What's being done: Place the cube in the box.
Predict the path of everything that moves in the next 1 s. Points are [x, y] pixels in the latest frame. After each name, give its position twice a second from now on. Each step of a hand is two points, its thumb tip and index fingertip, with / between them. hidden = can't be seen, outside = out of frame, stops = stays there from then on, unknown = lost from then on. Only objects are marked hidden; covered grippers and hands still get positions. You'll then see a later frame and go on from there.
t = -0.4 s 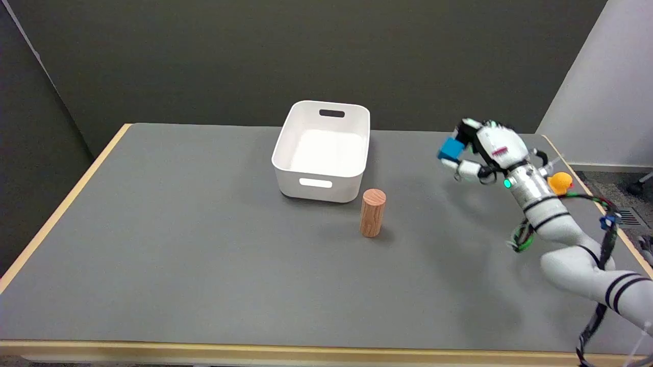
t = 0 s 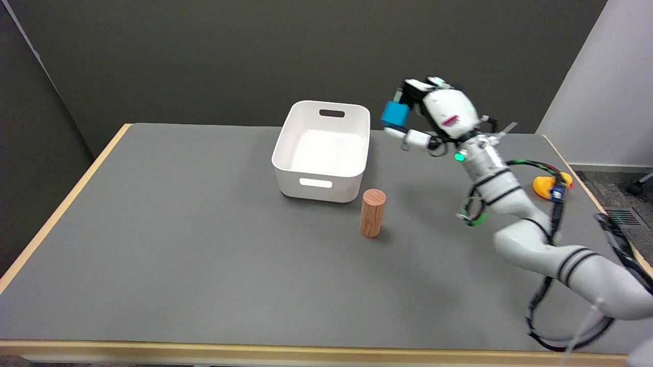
blue cube: [395, 114] [330, 131] [307, 175]
robot hand: [387, 129]/[398, 100] [325, 145]/[334, 118] [305, 160]/[313, 110]

